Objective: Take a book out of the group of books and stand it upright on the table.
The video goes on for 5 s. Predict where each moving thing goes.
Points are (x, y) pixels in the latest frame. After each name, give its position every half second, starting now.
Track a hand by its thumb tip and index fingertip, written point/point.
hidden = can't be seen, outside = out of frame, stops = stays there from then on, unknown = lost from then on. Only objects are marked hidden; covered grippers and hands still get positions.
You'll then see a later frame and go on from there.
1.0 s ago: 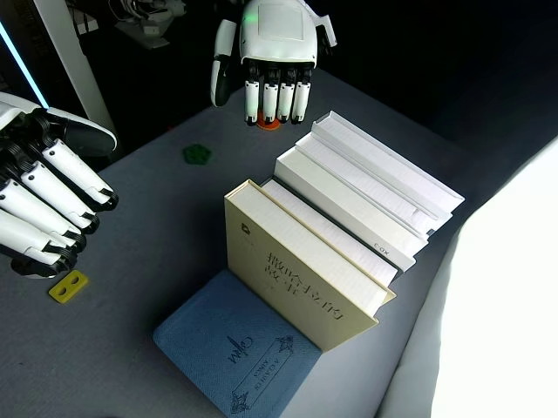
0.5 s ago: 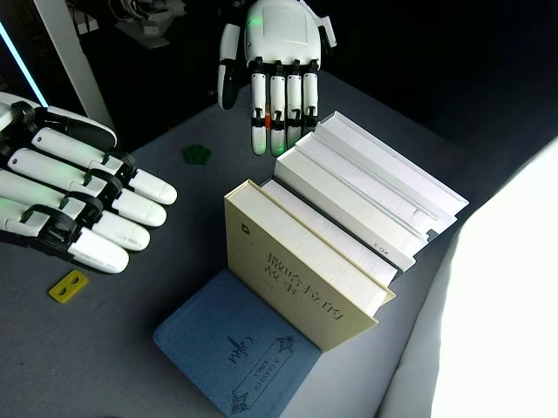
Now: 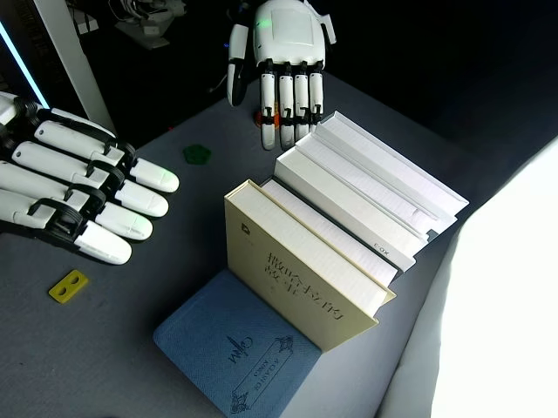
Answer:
black hardcover book: (313, 259) (313, 259) (313, 259) (313, 259) (313, 259) (313, 259) (311, 254) (305, 247) (290, 236) (262, 220) (252, 225)
left robot hand: (113, 141)/(175, 184) (131, 120)/(209, 133) (176, 124)/(250, 159) (221, 128)/(290, 185) (240, 129)/(308, 192) (237, 131)/(305, 190) (224, 123)/(288, 172) (203, 118)/(264, 163) (184, 110)/(243, 158) (159, 109)/(215, 153) (147, 130)/(202, 178)
right robot hand: (234, 104)/(269, 147) (236, 104)/(271, 148) (242, 100)/(278, 145) (248, 95)/(286, 142) (257, 91)/(296, 138) (258, 88)/(294, 136) (251, 86)/(287, 136) (250, 80)/(288, 129) (242, 74)/(275, 124) (252, 74)/(289, 123) (249, 74)/(287, 123)

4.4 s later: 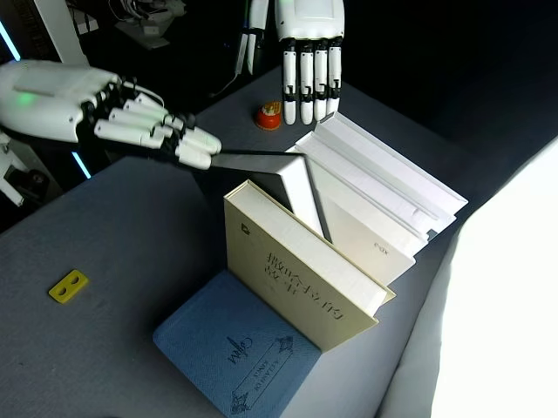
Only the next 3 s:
black hardcover book: (263, 219) (254, 224) (245, 229) stops
left robot hand: (161, 104)/(218, 148) (149, 126)/(205, 173) (137, 147)/(192, 197) (127, 158)/(177, 208) (115, 157)/(143, 205) (108, 145)/(117, 194) (106, 134)/(109, 185)
right robot hand: (252, 74)/(289, 123) (250, 74)/(287, 123) (248, 75)/(285, 124) (246, 74)/(283, 124) (244, 74)/(279, 110) (244, 73)/(276, 92) (244, 72)/(275, 84)

